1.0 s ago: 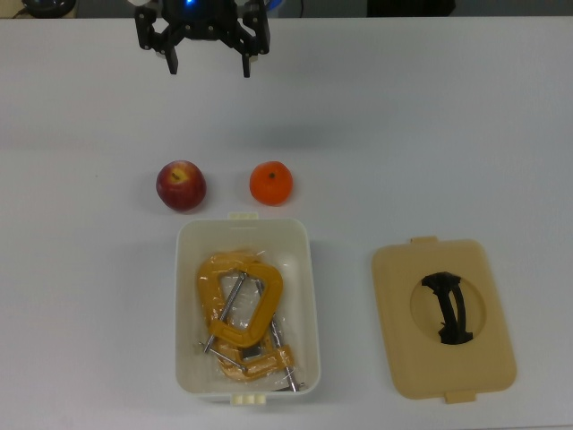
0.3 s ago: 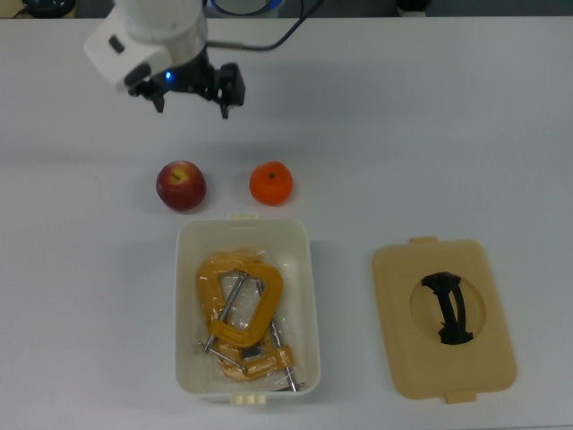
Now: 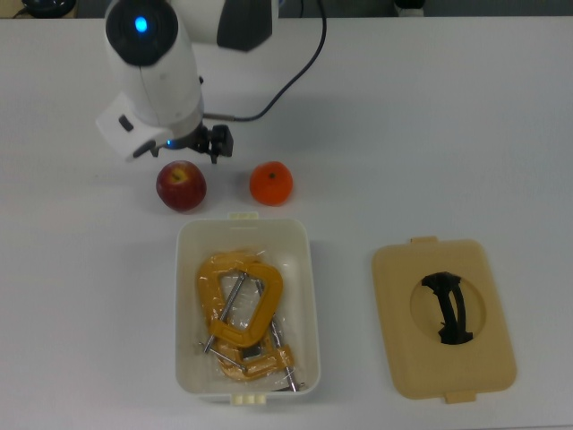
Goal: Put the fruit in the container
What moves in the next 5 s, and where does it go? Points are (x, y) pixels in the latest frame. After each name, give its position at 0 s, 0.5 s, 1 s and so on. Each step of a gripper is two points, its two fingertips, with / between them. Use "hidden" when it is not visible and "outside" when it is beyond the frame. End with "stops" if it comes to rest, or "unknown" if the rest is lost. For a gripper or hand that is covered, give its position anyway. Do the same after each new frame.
red apple: (181, 185) (174, 186) (149, 174) (211, 236) (217, 272) stops
orange fruit: (271, 183) (271, 183) (271, 183) (271, 183) (271, 183) (271, 183) (271, 183) (277, 182) (273, 181) (260, 194) (262, 264)
gripper: (159, 153)/(213, 159) (152, 181)/(202, 188) (125, 169)/(179, 177) (183, 232)/(242, 233) (193, 248)/(258, 249) (205, 160)/(265, 154) (226, 152)/(280, 143) (251, 178)/(302, 170) (259, 187)/(300, 181) (225, 180)/(277, 176) (234, 263)/(290, 258)

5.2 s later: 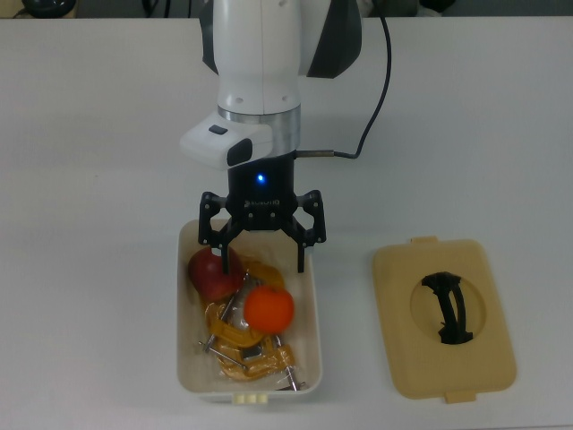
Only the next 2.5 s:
orange fruit: (269, 309) (285, 330) stops
gripper: (230, 270)/(298, 269) (204, 203)/(270, 208) (193, 97)/(258, 105) (186, 58)/(255, 66) (181, 62)/(249, 71) (175, 57)/(243, 67)

